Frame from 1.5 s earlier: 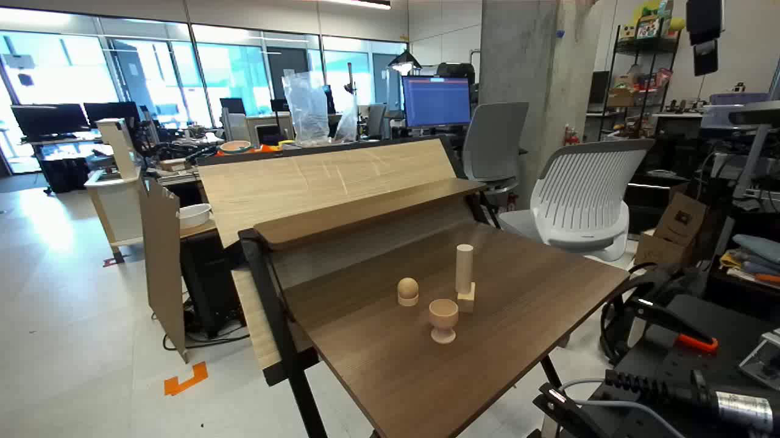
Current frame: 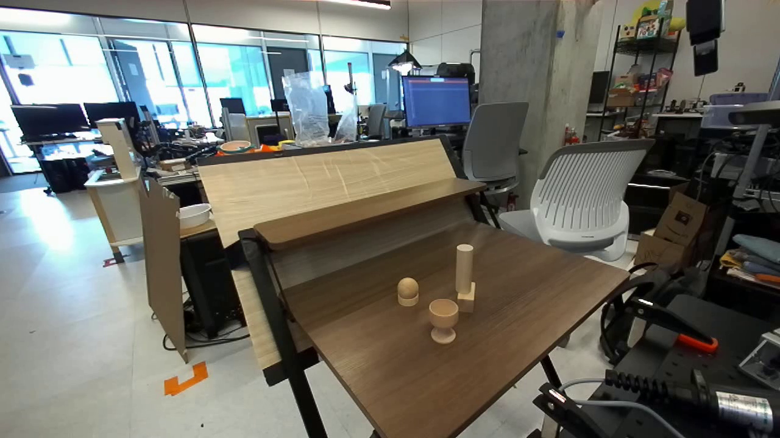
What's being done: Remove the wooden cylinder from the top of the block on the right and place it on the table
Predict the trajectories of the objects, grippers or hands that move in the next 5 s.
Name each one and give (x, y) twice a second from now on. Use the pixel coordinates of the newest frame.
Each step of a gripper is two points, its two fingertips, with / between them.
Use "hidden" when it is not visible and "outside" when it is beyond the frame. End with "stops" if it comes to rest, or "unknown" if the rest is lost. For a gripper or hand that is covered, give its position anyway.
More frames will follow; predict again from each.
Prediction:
wooden cylinder: (463, 269) (463, 269) (463, 269) (463, 269) (463, 269) (463, 269) (463, 269) (463, 269) (458, 268) (439, 267) (421, 272)
gripper: (709, 68)/(708, 73) (687, 91)/(678, 92) (595, 157)/(563, 156) (545, 195)/(512, 199) (522, 218)/(491, 225) (506, 231)/(479, 243) (492, 244)/(465, 257) (477, 254)/(458, 264) (465, 258)/(455, 263) (445, 256)/(436, 261) (426, 261)/(416, 266)

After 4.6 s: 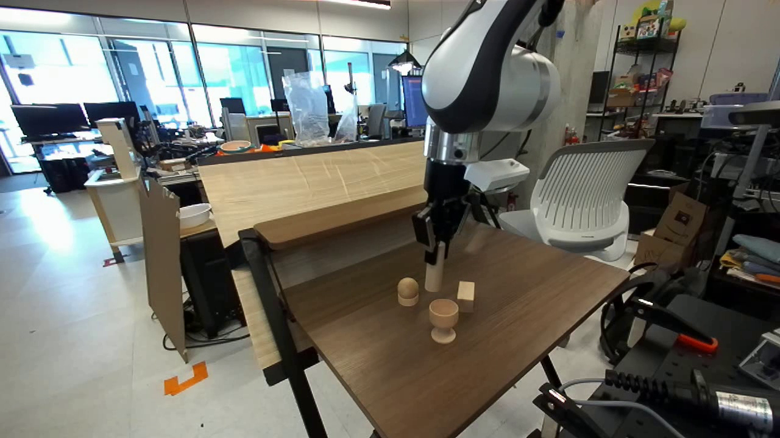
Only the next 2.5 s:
wooden cylinder: (435, 266) (419, 273) (417, 281) (416, 292) stops
gripper: (440, 256)/(431, 261) (425, 261)/(415, 267) (422, 271)/(413, 277) (422, 281)/(413, 288) (430, 272)/(409, 289) (442, 256)/(419, 276)

